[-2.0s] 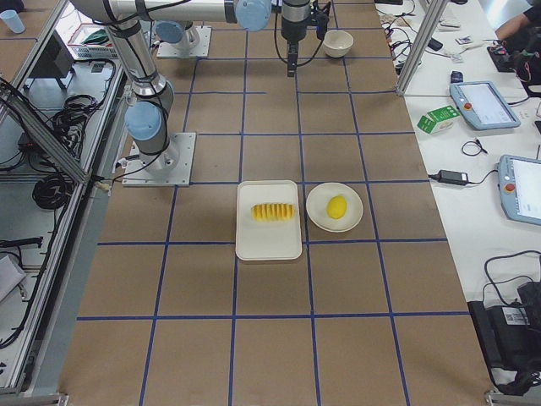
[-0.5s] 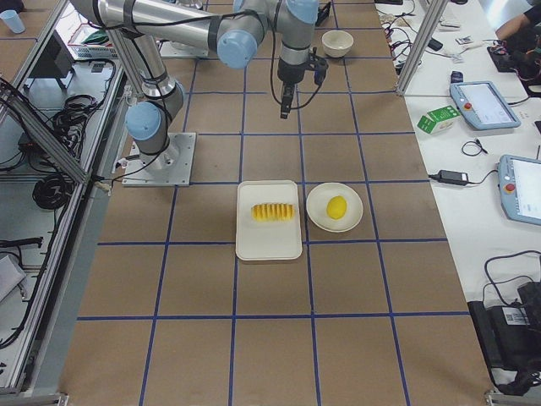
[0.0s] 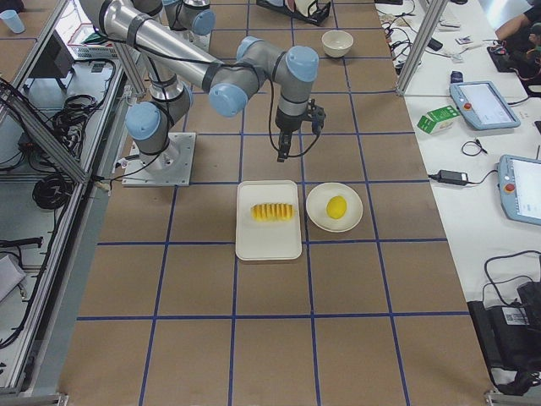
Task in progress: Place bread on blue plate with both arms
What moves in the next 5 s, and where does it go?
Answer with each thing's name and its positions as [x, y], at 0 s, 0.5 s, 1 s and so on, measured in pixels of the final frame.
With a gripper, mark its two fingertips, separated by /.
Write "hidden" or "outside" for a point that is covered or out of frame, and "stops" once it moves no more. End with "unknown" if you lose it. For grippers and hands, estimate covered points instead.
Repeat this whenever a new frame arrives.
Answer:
ridged yellow bread: [273, 211] [273, 211] [273, 211] [273, 211] [273, 211] [277, 194] [281, 175] [284, 155] [287, 136] [289, 116] [291, 98]
black robot gripper: [281, 162]/[281, 156] [278, 200]/[279, 192] [277, 217]/[278, 208] [277, 221]/[278, 211] [277, 225]/[278, 215] [281, 204]/[282, 196] [286, 182]/[286, 175] [289, 160]/[290, 154] [291, 139]/[292, 134] [293, 119]/[294, 114] [295, 101]/[296, 96]

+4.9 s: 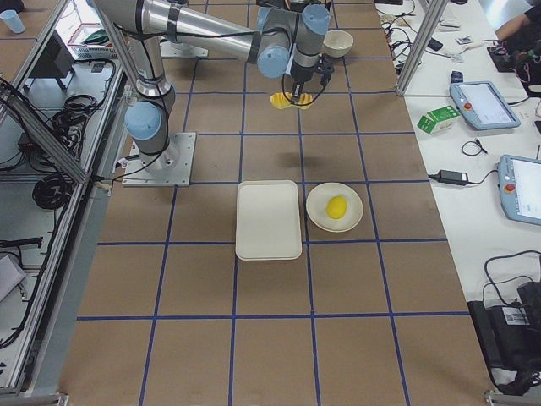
ridged yellow bread: [291, 100] [292, 92] [293, 85] [295, 82] [298, 83] stops
blue plate: [276, 19] [286, 47] [297, 76] [302, 89] stops
black robot gripper: [295, 102]/[296, 97] [296, 94]/[297, 90] [296, 87]/[297, 82] [298, 83]/[299, 79] [300, 84]/[301, 79] [301, 85]/[301, 80] [301, 86]/[302, 81] [301, 87]/[301, 82] [299, 84]/[299, 79] [297, 81]/[297, 76] [294, 80]/[294, 75]

